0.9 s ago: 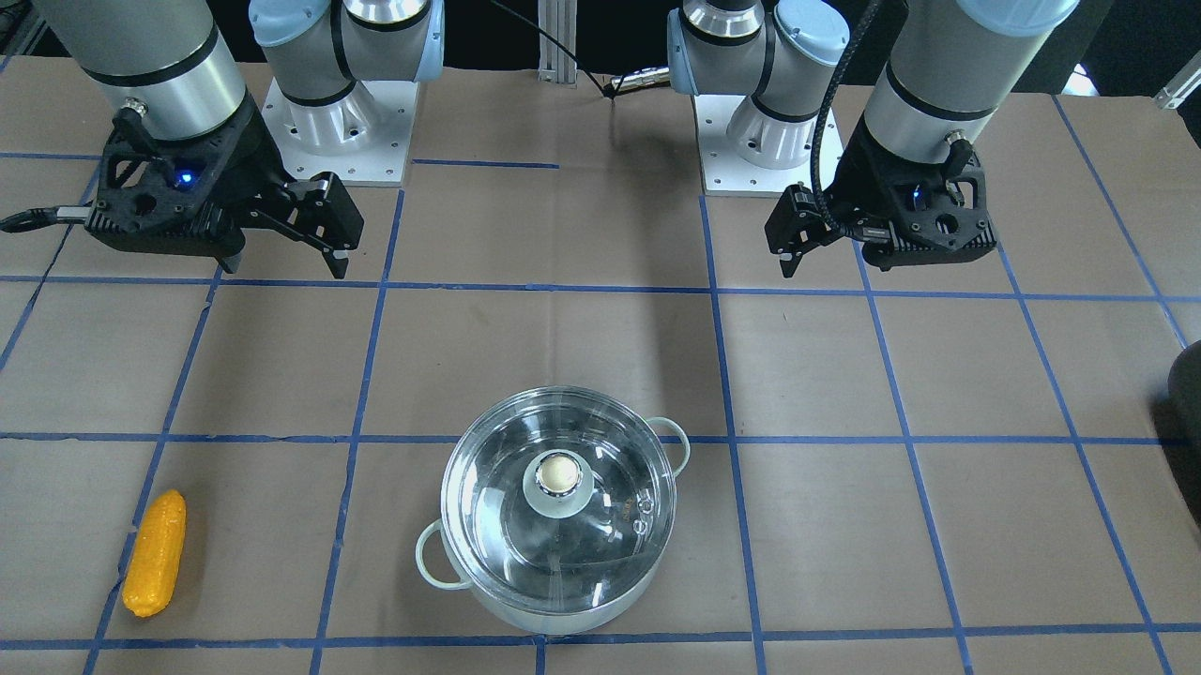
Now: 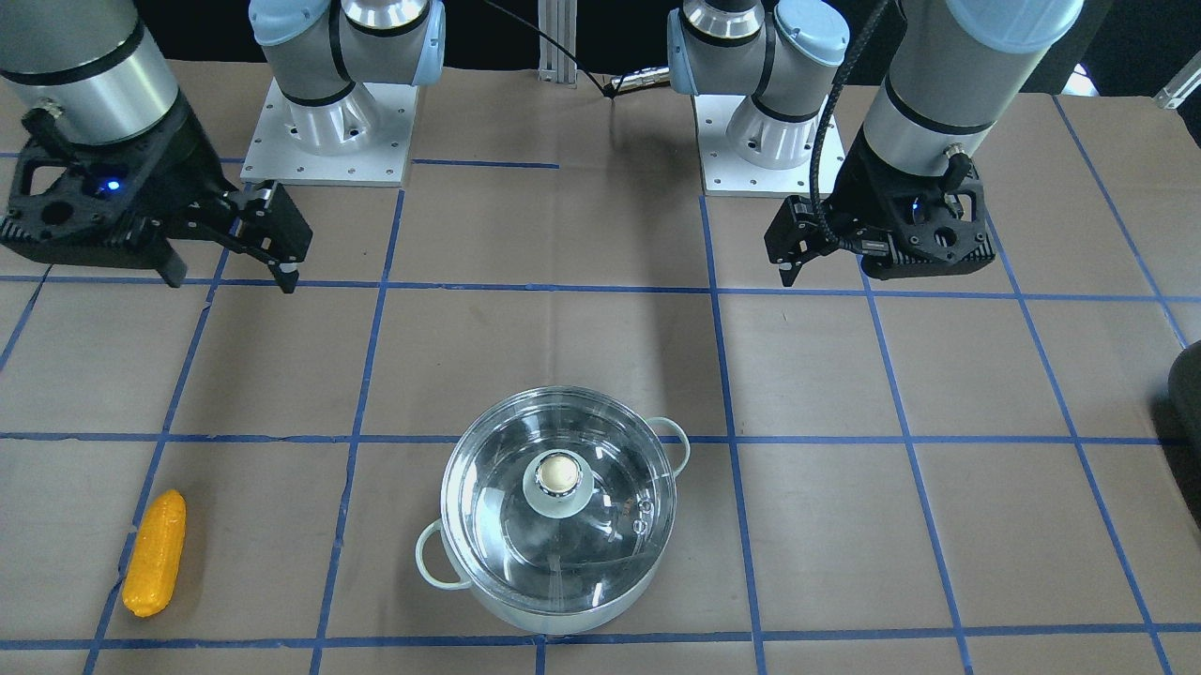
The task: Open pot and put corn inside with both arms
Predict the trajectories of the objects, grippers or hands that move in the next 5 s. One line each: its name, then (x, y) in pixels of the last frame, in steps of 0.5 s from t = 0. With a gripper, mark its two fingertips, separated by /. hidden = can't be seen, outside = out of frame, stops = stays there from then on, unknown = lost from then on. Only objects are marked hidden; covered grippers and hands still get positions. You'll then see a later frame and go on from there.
yellow corn cob: (154, 553) (154, 553) (154, 553) (150, 555) (139, 560) (104, 534) (95, 513) (141, 510) (186, 507) (309, 512) (466, 521)
glass pot lid: (557, 497) (557, 497) (557, 497) (557, 497) (557, 497) (557, 497) (567, 496) (594, 492) (621, 489) (695, 501) (789, 521)
robot's left gripper: (875, 275)/(788, 280) (841, 310)/(750, 315) (693, 407)/(597, 410) (641, 465)/(551, 470) (619, 482)/(531, 486) (604, 476)/(517, 480) (600, 477)/(516, 479) (582, 478)/(536, 479) (614, 455)/(564, 456) (800, 498)/(750, 495) (899, 523)/(856, 516)
robot's right gripper: (295, 290)/(193, 285) (202, 387)/(105, 388) (183, 497)/(109, 501) (192, 529)/(131, 531) (180, 532)/(149, 533) (151, 514)/(117, 515) (131, 469)/(94, 471) (137, 459)/(100, 460) (186, 465)/(149, 468) (397, 456)/(360, 462) (544, 477)/(510, 485)

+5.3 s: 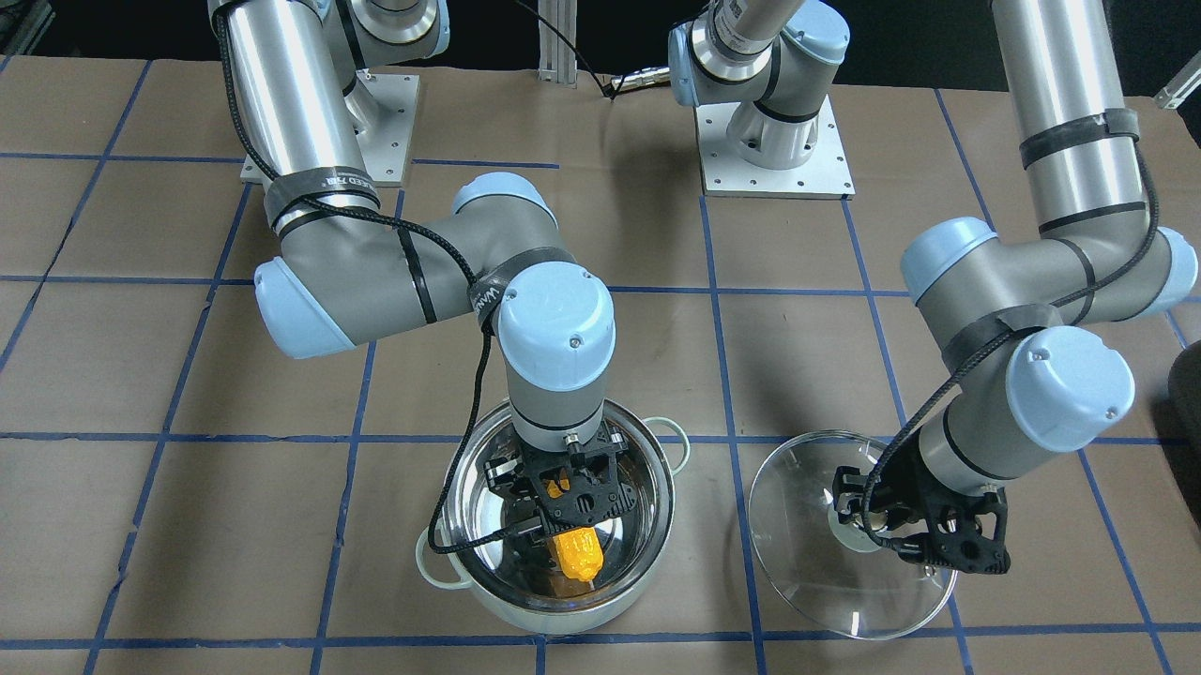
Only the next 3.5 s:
robot's left gripper: (883, 521)/(843, 516) (871, 521)/(833, 516) (877, 526)/(833, 520) (918, 491)/(839, 482) (924, 352)/(837, 341) (865, 320)/(776, 303) stops
robot's right gripper: (576, 488)/(544, 497) (571, 490)/(541, 499) (575, 491)/(534, 503) (569, 456)/(489, 476) (402, 312)/(308, 320) (319, 228)/(230, 228) (327, 220)/(237, 219) (328, 223)/(234, 222)

